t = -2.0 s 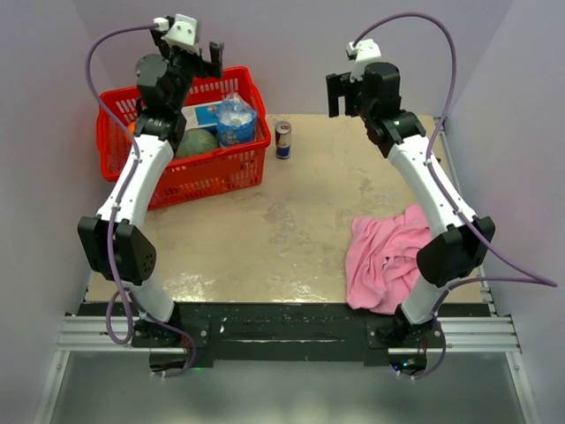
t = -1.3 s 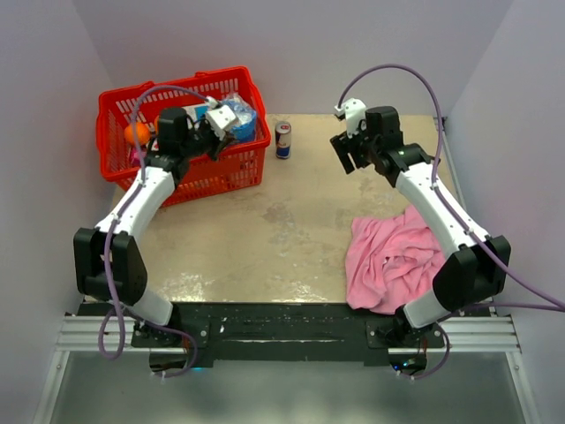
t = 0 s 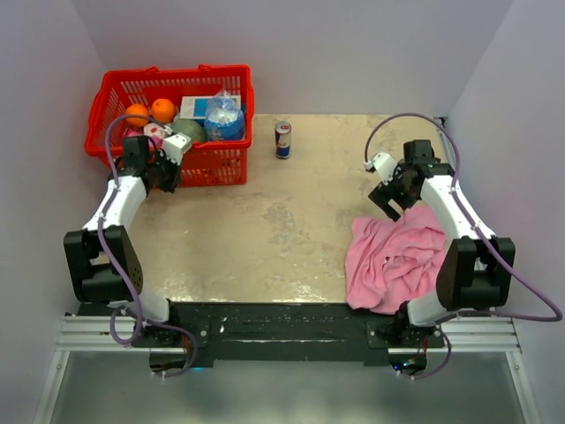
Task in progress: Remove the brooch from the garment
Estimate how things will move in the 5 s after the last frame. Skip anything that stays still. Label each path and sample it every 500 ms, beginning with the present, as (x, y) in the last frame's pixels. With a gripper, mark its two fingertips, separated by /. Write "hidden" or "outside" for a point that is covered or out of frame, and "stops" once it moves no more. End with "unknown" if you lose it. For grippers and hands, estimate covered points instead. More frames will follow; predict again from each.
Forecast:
pink T-shirt: (399, 258) (399, 258) (399, 258) (399, 258) (399, 258) (399, 258) (397, 260) (400, 260) (399, 256) (393, 230) (366, 195)
robot's left gripper: (181, 181)/(181, 181) (210, 202)/(220, 214) (291, 226)/(293, 244) (346, 255)/(347, 279) (362, 282)/(363, 304) (371, 290)/(372, 301) (361, 274)/(361, 274) (374, 273)/(374, 303) (368, 279)/(368, 279) (342, 213)/(342, 213) (313, 138)/(313, 138)
robot's right gripper: (389, 215)/(408, 193) (409, 264)/(418, 235) (405, 234)/(405, 234) (397, 261)/(404, 243) (401, 251)/(404, 240) (405, 240)/(405, 239) (404, 221)/(404, 220) (399, 214)/(400, 213) (398, 205)/(399, 204) (401, 175)/(402, 174) (430, 92)/(432, 90)

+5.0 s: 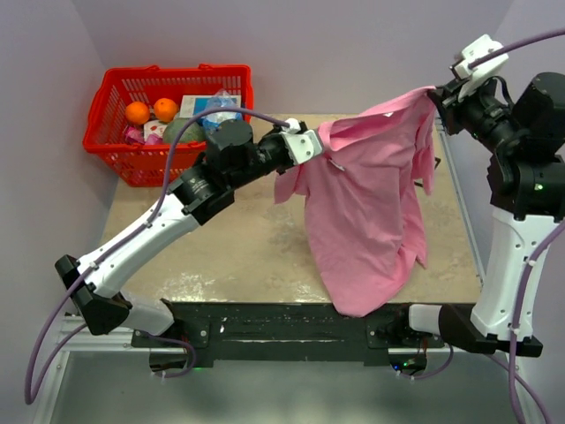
pink T-shirt: (364, 193) (349, 166) (347, 159) (350, 181) (342, 218) (339, 235) (341, 221) (366, 177) (404, 152) (383, 150) (316, 235)
small round brooch: (336, 164) (314, 134) (306, 119) (308, 118) (313, 159) (313, 179) (321, 160) (353, 131) (386, 136) (342, 145) (270, 230)
robot's left gripper: (311, 135)/(311, 135) (290, 94)/(290, 94) (260, 76)/(260, 76) (264, 60)/(264, 60) (298, 157)/(298, 157) (296, 162)/(296, 162) (306, 138)/(306, 138) (334, 114)/(334, 114) (371, 121)/(371, 121) (327, 138)/(327, 138) (260, 222)/(262, 224)
robot's right gripper: (432, 89)/(434, 88) (451, 83)/(454, 81) (488, 91)/(491, 90) (489, 55)/(492, 53) (411, 131)/(413, 130) (385, 147)/(386, 146) (381, 122)/(383, 121) (449, 59)/(451, 59) (514, 18)/(517, 17) outside (268, 166)/(269, 163)

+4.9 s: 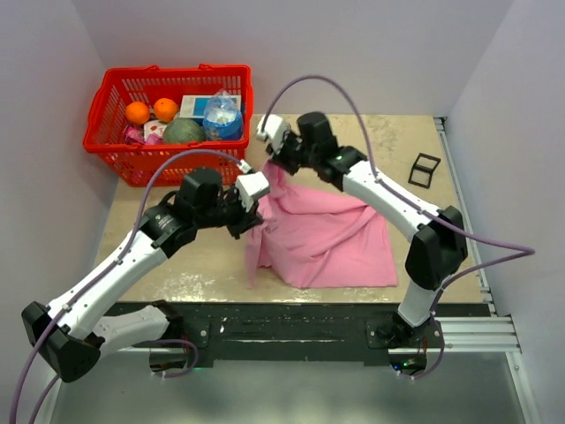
pink T-shirt: (318, 235) (306, 237) stops
small round brooch: (272, 226) (257, 257) stops
robot's left gripper: (263, 219)/(264, 219) (245, 199)/(260, 223) (232, 198)/(248, 218) (243, 204)/(252, 215) (248, 209)/(248, 209) (250, 201)/(250, 201) (240, 198)/(240, 198) (208, 194)/(219, 211) (241, 180)/(253, 197) (236, 187)/(248, 203) (204, 192)/(220, 209)
robot's right gripper: (272, 159)/(272, 157) (306, 151)/(319, 133) (379, 172)/(394, 158) (387, 190)/(397, 171) (397, 204)/(402, 184) (399, 209)/(402, 191) (405, 189)/(405, 189) (407, 199)/(413, 188) (398, 196)/(405, 180) (400, 207)/(404, 192) (404, 187)/(404, 187)

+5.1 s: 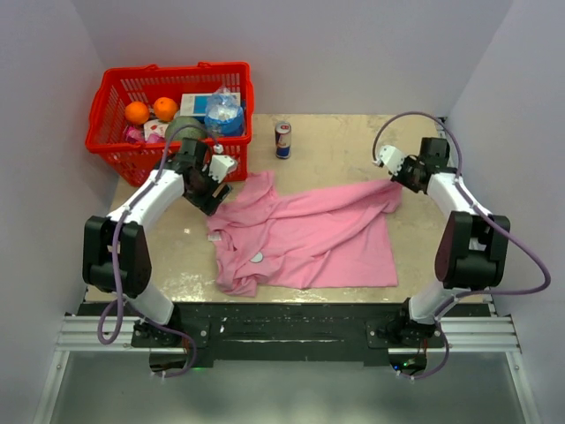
pink T-shirt: (305, 235) (307, 234) (309, 217) (317, 166) (329, 183) (316, 238) (309, 238) (312, 233) stops
small round brooch: (257, 257) (257, 257) (255, 241) (244, 191) (228, 208) (230, 256) (248, 238) (254, 232) (254, 232) (254, 232) hidden
robot's left gripper: (197, 198)/(215, 212) (210, 213)/(219, 219) (218, 206)/(218, 206) (177, 120)/(177, 120) (130, 104)/(130, 104) (198, 157)/(198, 157) (227, 161)/(227, 161) (231, 144)/(243, 161) (243, 207)/(251, 224) (250, 216)/(264, 236) (252, 220)/(263, 238)
robot's right gripper: (407, 179)/(407, 179) (410, 175)/(410, 175) (420, 161)/(420, 161) (506, 98)/(506, 98) outside (472, 150)/(472, 150) (427, 165)/(427, 165) (398, 137)/(414, 126) (315, 168)/(315, 168) (318, 199)/(318, 199) (318, 200)/(318, 200)

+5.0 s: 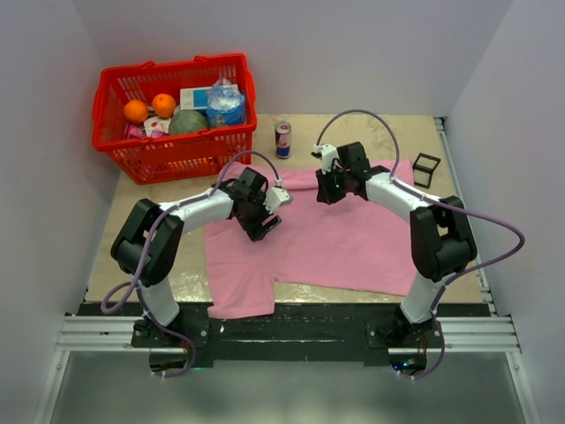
small round brooch: hidden hidden hidden hidden (273, 223) (268, 223) (259, 223) hidden (256, 222) (254, 222) hidden
robot's left gripper: (251, 220)/(262, 237) (249, 223)/(258, 236) (253, 218)/(257, 223) (256, 218)/(256, 218) (265, 222)/(265, 222) (259, 215)/(259, 215) (257, 219)/(257, 219) (254, 220)/(254, 220) stops
robot's right gripper: (318, 200)/(318, 200) (318, 200)/(318, 200) (318, 200)/(318, 200) (317, 201)/(317, 201) (312, 204)/(312, 204) (285, 220)/(285, 220) (257, 213)/(257, 213) (251, 229)/(251, 229) (262, 226)/(262, 226) (264, 224)/(264, 224) (248, 225)/(248, 225)

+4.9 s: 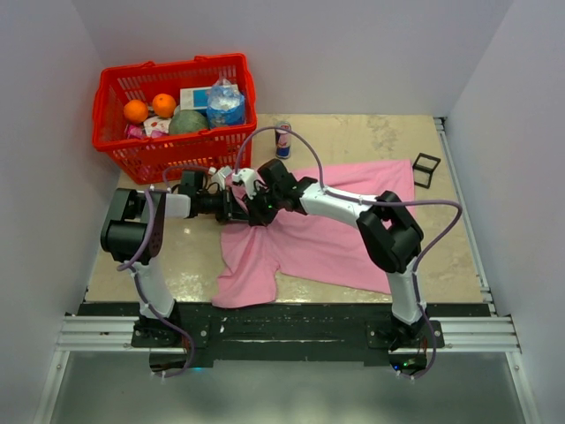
robot's right gripper: (250, 224)/(250, 224) (253, 230)/(253, 230) (262, 226)/(262, 226) (259, 222)/(260, 219) (258, 220)/(261, 217) (256, 224)/(259, 220) stops

